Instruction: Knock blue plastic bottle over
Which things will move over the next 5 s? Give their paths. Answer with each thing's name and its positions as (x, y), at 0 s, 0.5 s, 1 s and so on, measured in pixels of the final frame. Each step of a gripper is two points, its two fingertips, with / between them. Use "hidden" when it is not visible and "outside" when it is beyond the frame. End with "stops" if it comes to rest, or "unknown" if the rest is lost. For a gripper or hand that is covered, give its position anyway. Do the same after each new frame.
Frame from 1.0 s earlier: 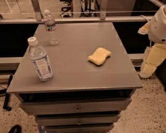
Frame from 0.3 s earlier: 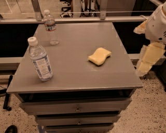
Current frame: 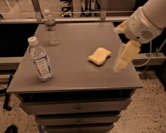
clear plastic bottle with blue and white label: (41, 60) (41, 60) (41, 60) (41, 60) (41, 60) (41, 60) (42, 59) (45, 52) (54, 35) (65, 32) (69, 42)
robot gripper with yellow fingers: (116, 70)/(114, 30) (88, 62)/(91, 24) (81, 65)/(85, 27) (67, 69)/(72, 32) (48, 73)/(54, 36) (38, 77)/(45, 44) (35, 71)/(42, 49) (40, 59)/(44, 47) (49, 43)/(53, 31) (62, 40)/(63, 30) (67, 49)/(68, 39)

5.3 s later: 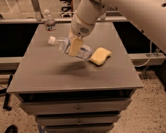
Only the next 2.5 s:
clear plastic bottle with blue and white label: (72, 49) (68, 54) (64, 56) (67, 56) stops
robot gripper with yellow fingers: (71, 56)/(71, 45) (67, 61)/(67, 51) (63, 63)/(63, 53) (61, 72)/(62, 47) (67, 72)/(70, 41) (78, 67)/(82, 34)

